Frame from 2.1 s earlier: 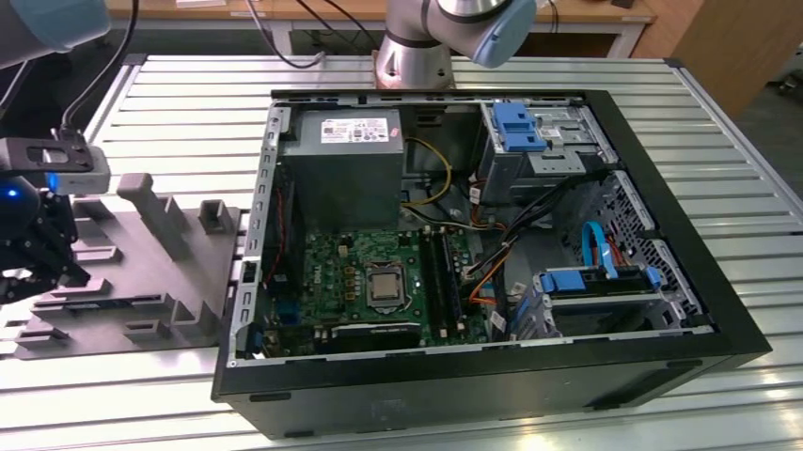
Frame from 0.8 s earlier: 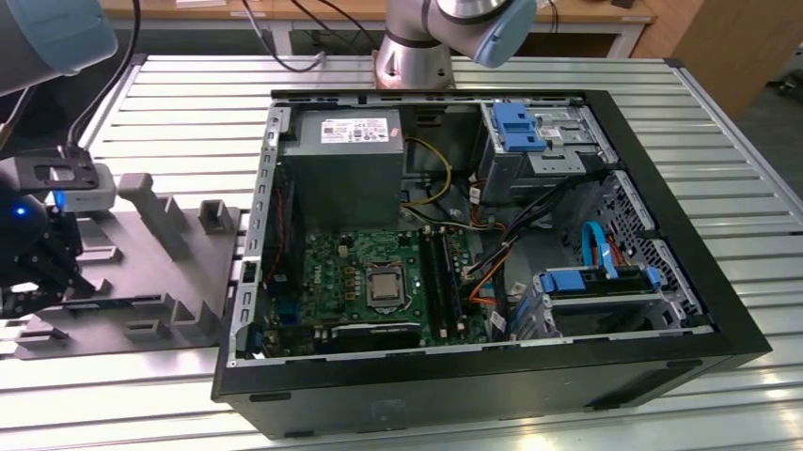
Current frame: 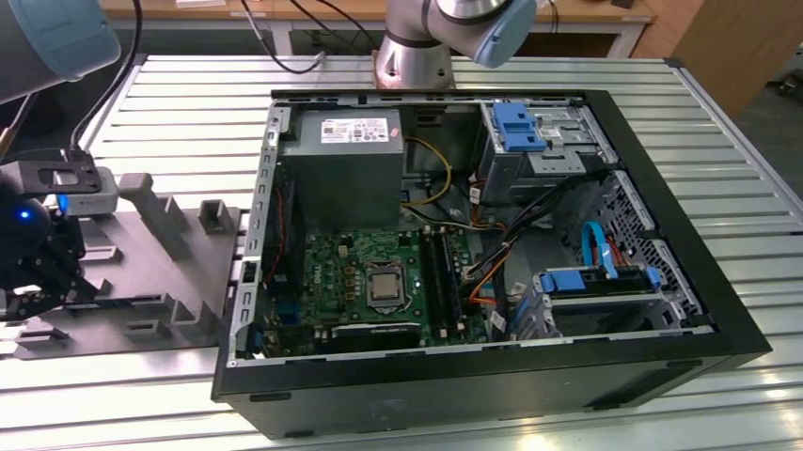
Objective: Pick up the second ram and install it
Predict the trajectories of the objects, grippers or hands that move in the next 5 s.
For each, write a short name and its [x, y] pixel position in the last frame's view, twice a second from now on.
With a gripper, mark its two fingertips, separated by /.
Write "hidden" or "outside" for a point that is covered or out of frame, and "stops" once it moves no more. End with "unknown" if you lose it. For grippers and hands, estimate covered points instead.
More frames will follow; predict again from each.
gripper: [96, 305]/[96, 306] [96, 305]/[96, 306] [99, 297]/[93, 314] [101, 296]/[93, 317] stops

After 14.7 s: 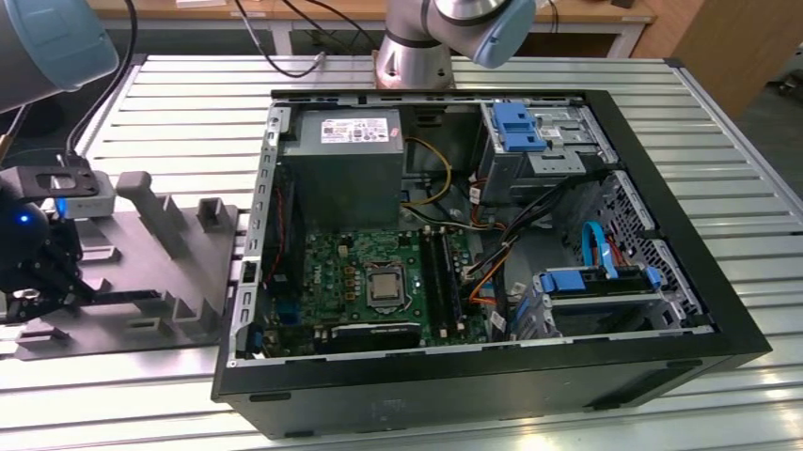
RAM stick: [95, 298] [95, 298] [94, 298] [94, 298] [93, 296] [91, 294] [89, 291] [87, 288] stops
gripper: [94, 307]/[93, 310] [94, 306]/[93, 309] [93, 306]/[92, 309] [93, 306]/[92, 309] [91, 305]/[90, 308] [89, 302]/[88, 306] [87, 299]/[86, 303] [85, 295]/[84, 298] stops

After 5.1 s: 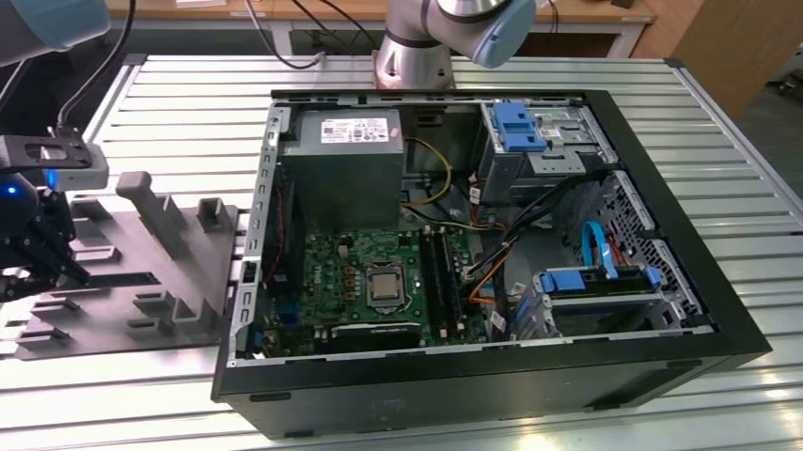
RAM stick: [88, 282] [86, 279] [82, 275] [78, 271] [71, 263] [63, 254] [56, 246] [49, 238] [40, 230] [31, 222] [26, 218]
gripper: [87, 290]/[86, 293] [87, 289]/[86, 292] [82, 285]/[81, 288] [76, 280]/[75, 283] [68, 273]/[67, 276] [59, 266]/[58, 269] [51, 259]/[50, 262] [43, 251]/[41, 254] [35, 244]/[34, 247] [28, 236]/[26, 240] [20, 229]/[18, 232]

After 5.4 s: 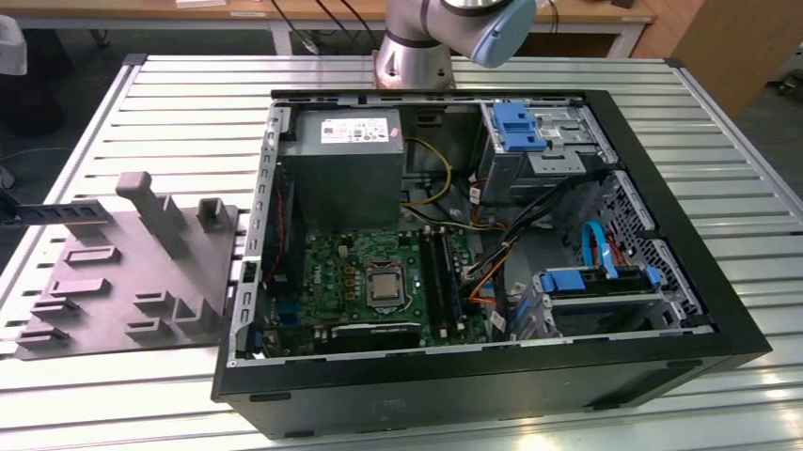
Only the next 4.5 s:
RAM stick: [23, 215] [33, 215] [44, 214] [57, 214] [72, 213] [79, 211] [77, 206] [70, 199] [63, 192] [56, 185]
gripper: [19, 227]/[17, 231] [21, 227]/[20, 230] [34, 226]/[32, 230] [49, 226]/[48, 229] [67, 225]/[66, 228] [75, 224]/[73, 228] [70, 220]/[69, 223] [60, 209]/[58, 213] [48, 197]/[46, 200] [46, 194]/[44, 198]

